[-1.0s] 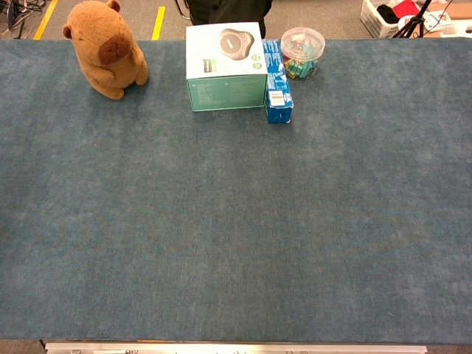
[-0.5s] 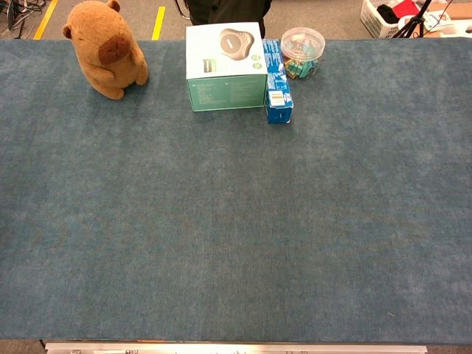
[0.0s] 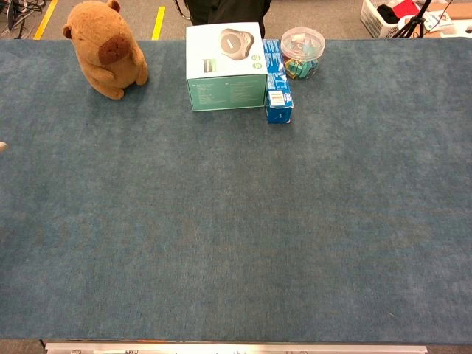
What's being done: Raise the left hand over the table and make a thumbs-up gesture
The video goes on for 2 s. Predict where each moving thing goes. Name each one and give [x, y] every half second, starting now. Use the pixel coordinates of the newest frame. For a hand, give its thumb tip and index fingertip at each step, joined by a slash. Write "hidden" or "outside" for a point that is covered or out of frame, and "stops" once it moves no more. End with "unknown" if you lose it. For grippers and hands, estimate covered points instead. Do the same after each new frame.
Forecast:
black and white robot hand: [0, 136]/[6, 146] [56, 97]/[64, 112] [68, 64]/[95, 118] [50, 47]/[97, 123] [48, 47]/[98, 125]

